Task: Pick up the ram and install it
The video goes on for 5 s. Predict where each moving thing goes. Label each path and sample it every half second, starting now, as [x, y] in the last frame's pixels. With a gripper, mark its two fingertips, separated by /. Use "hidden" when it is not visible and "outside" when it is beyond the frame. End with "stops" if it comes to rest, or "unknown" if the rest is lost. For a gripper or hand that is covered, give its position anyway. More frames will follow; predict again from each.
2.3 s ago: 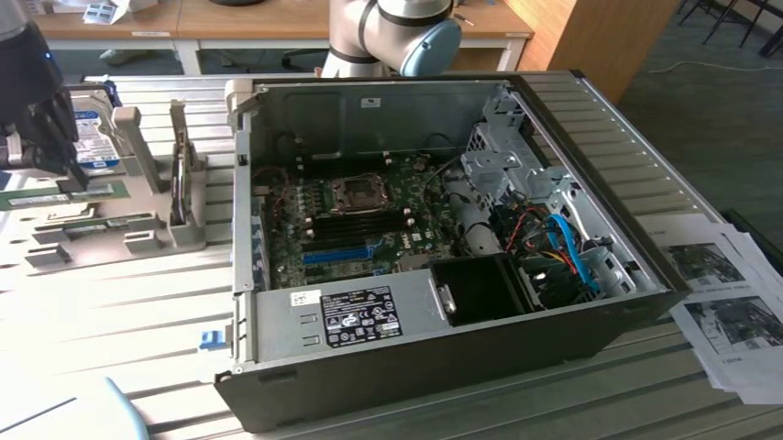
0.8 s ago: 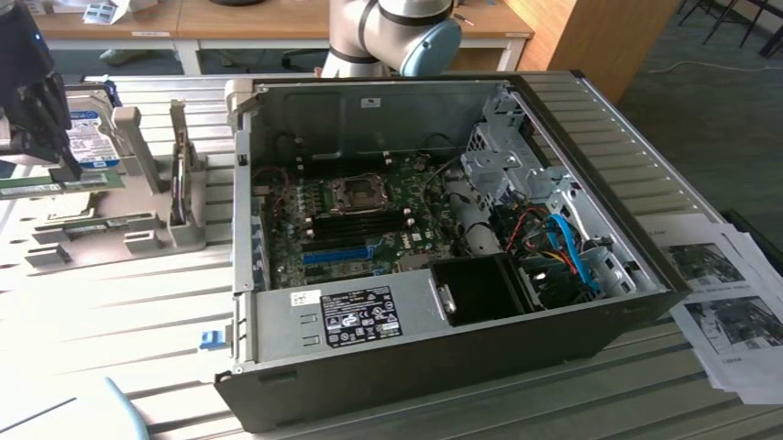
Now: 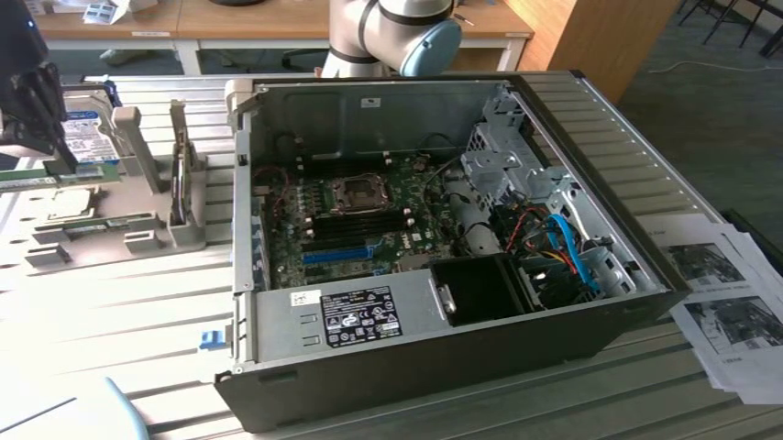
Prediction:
green RAM stick: [48, 176] [45, 173] [43, 169] [40, 165] [37, 161] [33, 156] [30, 152] [23, 143] [13, 128] stops
black robot gripper: [62, 174]/[65, 170] [60, 170]/[63, 167] [58, 167]/[60, 163] [55, 163]/[58, 159] [52, 158]/[55, 154] [49, 153]/[52, 150] [46, 149]/[49, 145] [41, 140]/[43, 136] [32, 127]/[34, 123] stops

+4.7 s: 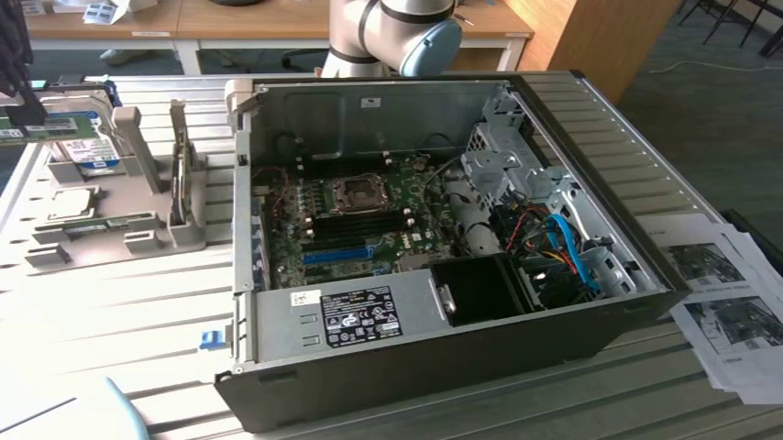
green RAM stick: [13, 128] [16, 128] [18, 128] [22, 128] [29, 128] [35, 127] [42, 127] [49, 127] [56, 127] stops
black robot gripper: [31, 125]/[33, 121] [33, 125]/[36, 121] [36, 125]/[39, 121] [41, 124]/[44, 121] [49, 124]/[51, 120] [57, 124]/[59, 120] [64, 123]/[67, 120] [72, 123]/[74, 120] [79, 123]/[81, 120] stops

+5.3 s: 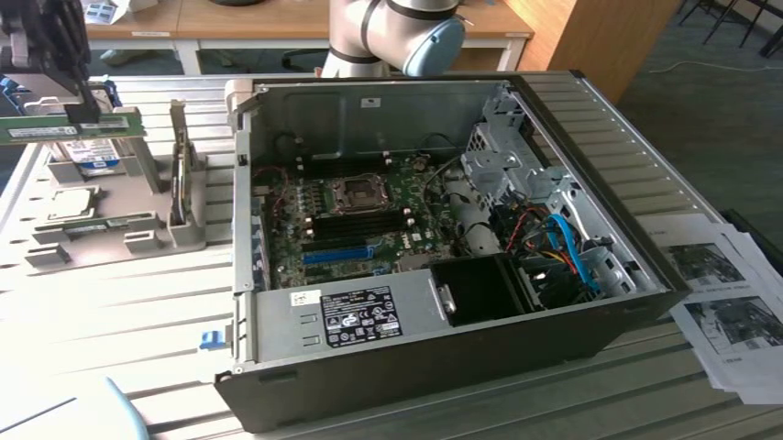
green RAM stick: [62, 127] [68, 127] [76, 127] [86, 126] [102, 125] [116, 124] [130, 123] [144, 123] [158, 123] [173, 123] [187, 122]
black robot gripper: [86, 123]/[88, 120] [90, 123]/[92, 120] [99, 123]/[102, 119] [110, 122]/[113, 119] [125, 121]/[128, 118] [139, 120]/[141, 117] [153, 120]/[155, 116] [168, 119]/[169, 115] [182, 119]/[183, 115] [196, 118]/[197, 114] [210, 117]/[211, 114]

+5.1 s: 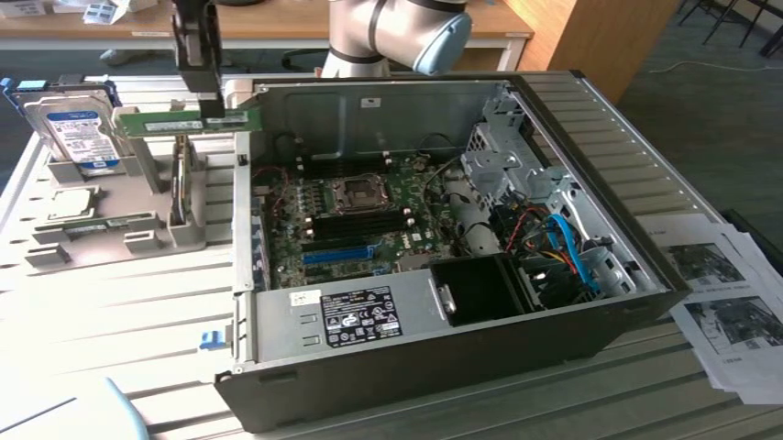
green RAM stick: [190, 122] [201, 122] [213, 121] [224, 120] [236, 120] [247, 120] [256, 119] [266, 119] [276, 119] [287, 118] [297, 117]
black robot gripper: [213, 117]/[214, 114] [224, 117]/[225, 113] [235, 117]/[237, 113] [247, 116]/[248, 113] [258, 116]/[259, 112] [269, 115]/[269, 112] [279, 115]/[279, 111] [290, 115]/[290, 111] [300, 114]/[300, 110] [310, 114]/[310, 110] [319, 113]/[319, 110]

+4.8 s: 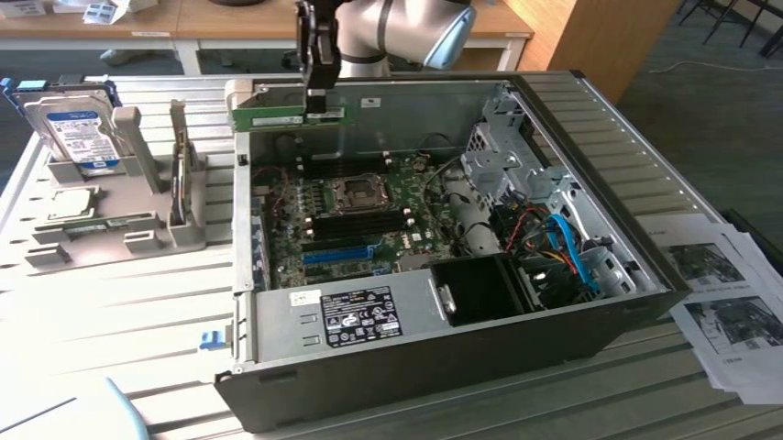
green RAM stick: [294, 117] [302, 117] [311, 117] [320, 117] [330, 116] [340, 116] [348, 116] [355, 115] stops
black robot gripper: [316, 114]/[316, 110] [325, 113]/[325, 110] [334, 113]/[334, 109] [343, 112]/[343, 109] [352, 112]/[352, 108] [362, 111]/[362, 108] [370, 111]/[370, 108] [378, 111]/[378, 108] stops

